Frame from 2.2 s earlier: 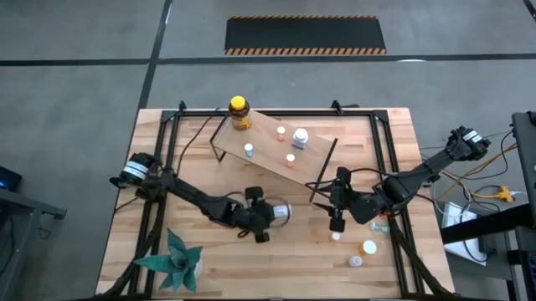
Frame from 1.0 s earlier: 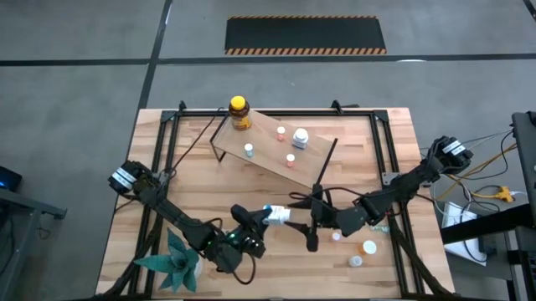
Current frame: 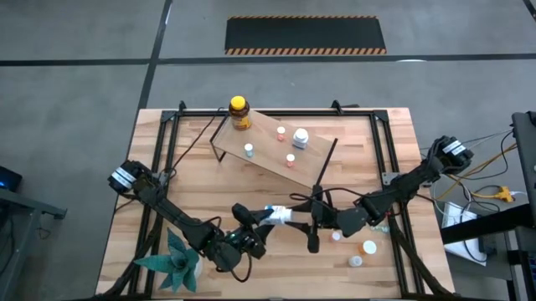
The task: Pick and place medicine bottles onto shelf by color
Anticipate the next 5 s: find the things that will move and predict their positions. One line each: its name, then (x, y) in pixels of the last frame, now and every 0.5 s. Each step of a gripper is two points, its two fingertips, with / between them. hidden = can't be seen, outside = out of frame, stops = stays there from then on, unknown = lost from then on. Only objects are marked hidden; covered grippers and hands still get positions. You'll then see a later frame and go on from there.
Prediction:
white bottle with blue label: (278, 215) (294, 201) (310, 183) (312, 171) (311, 165) stops
robot's left gripper: (273, 211)/(277, 220) (272, 213)/(275, 224) (263, 203)/(267, 216) stops
robot's right gripper: (285, 219)/(286, 208) (301, 208)/(302, 197) (324, 184)/(319, 178) (322, 170)/(315, 164) (318, 163)/(310, 158) (315, 165)/(306, 161) (315, 166)/(306, 160) (316, 167)/(307, 162) (318, 168)/(305, 160) (316, 165)/(304, 157) (312, 183)/(307, 170)

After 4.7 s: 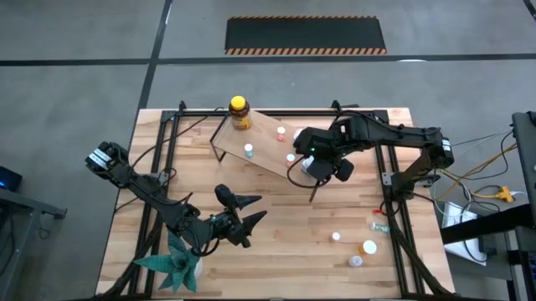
robot's left gripper: (262, 197)/(266, 210) (265, 204)/(269, 219) (272, 221)/(274, 238) (286, 230)/(288, 247) (316, 226)/(317, 239) (323, 230)/(325, 243) (330, 226)/(333, 243) (333, 223)/(336, 239) (334, 226)/(337, 242) (335, 228)/(338, 239) (335, 234)/(336, 239)
robot's right gripper: (316, 167)/(305, 158) (316, 203)/(314, 190) (312, 252)/(308, 242) (320, 253)/(318, 248) (325, 236)/(325, 235) (333, 210)/(333, 210) (343, 193)/(343, 193) stops

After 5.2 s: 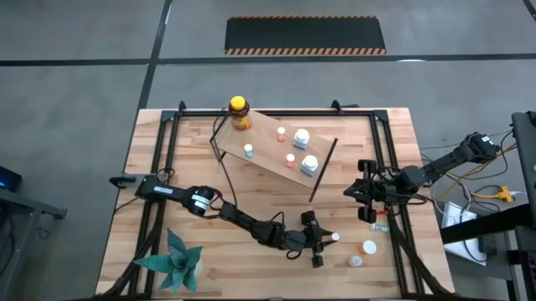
small pink bottle with white cap: (334, 237) (335, 237) (320, 226) (276, 183) (230, 136) stops
robot's left gripper: (335, 235)/(336, 239) (335, 235)/(336, 239) (329, 229)/(330, 233) (275, 174)/(278, 178) (229, 130)/(233, 132) (227, 133)/(231, 134) (229, 134)/(232, 136) (227, 134)/(235, 137) (227, 131)/(237, 136) (222, 124)/(233, 130) (235, 147)/(244, 159)

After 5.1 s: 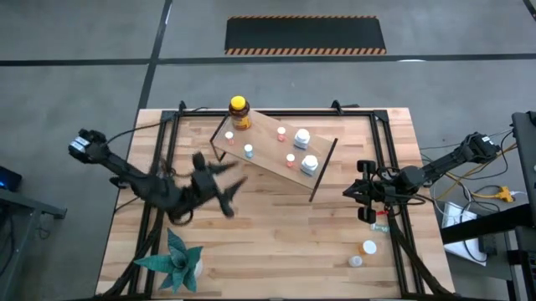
robot's left gripper: (240, 162)/(248, 175) (263, 210)/(268, 224) (263, 210)/(268, 223) (263, 209)/(268, 223) (263, 209)/(269, 223) (263, 209)/(268, 222) (263, 209)/(268, 223) (258, 202)/(264, 215) (257, 201)/(263, 214) (241, 194)/(250, 205) (239, 196)/(248, 207)
robot's right gripper: (343, 194)/(343, 194) (330, 200)/(330, 200) (344, 221)/(344, 221) (371, 249)/(371, 248) (376, 259)/(374, 243) (369, 258)/(367, 240) (368, 254)/(367, 243) (363, 249)/(362, 236) (331, 239)/(328, 226) (296, 214)/(292, 202) (270, 166)/(269, 153)

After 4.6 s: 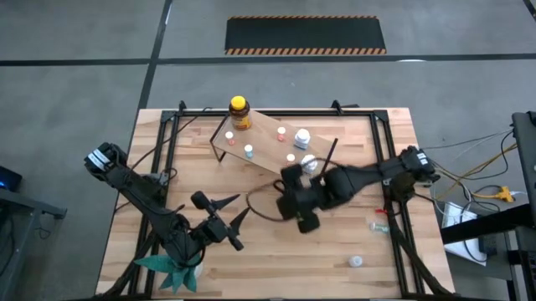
robot's left gripper: (240, 195)/(249, 206) (239, 196)/(248, 207) (239, 195)/(248, 206) (239, 195)/(247, 206) (239, 195)/(247, 206) (239, 195)/(247, 206) (239, 195)/(247, 206) (239, 195)/(247, 206) (239, 195)/(247, 206) (240, 196)/(249, 208) (260, 221)/(263, 236)
robot's right gripper: (288, 206)/(284, 193) (270, 159)/(268, 147) (274, 153)/(273, 141) (273, 155)/(273, 143) (273, 157)/(272, 141) (271, 149)/(270, 141) (271, 148)/(271, 148) (269, 151)/(269, 151) (268, 151)/(268, 151) (295, 206)/(295, 206) (331, 238)/(331, 238)

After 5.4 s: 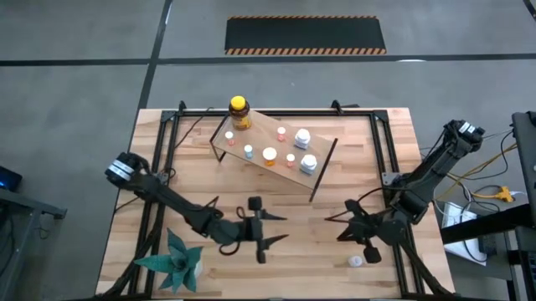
small grey-white bottle: (355, 262) (355, 262) hidden hidden hidden hidden (312, 219) hidden hidden hidden hidden
robot's left gripper: (287, 221)/(288, 235) (289, 219)/(291, 233) (289, 219)/(291, 233) (289, 219)/(290, 233) (289, 218)/(290, 233) (271, 200)/(272, 215) (265, 202)/(265, 218) stops
robot's right gripper: (337, 241)/(337, 241) (354, 245)/(353, 234) (361, 272)/(358, 257) (357, 270)/(355, 256) (356, 267)/(355, 259) (337, 264)/(336, 255) (303, 190)/(303, 181) (319, 129)/(322, 122) (323, 135)/(326, 128) (319, 143)/(322, 137) (316, 144)/(319, 138)

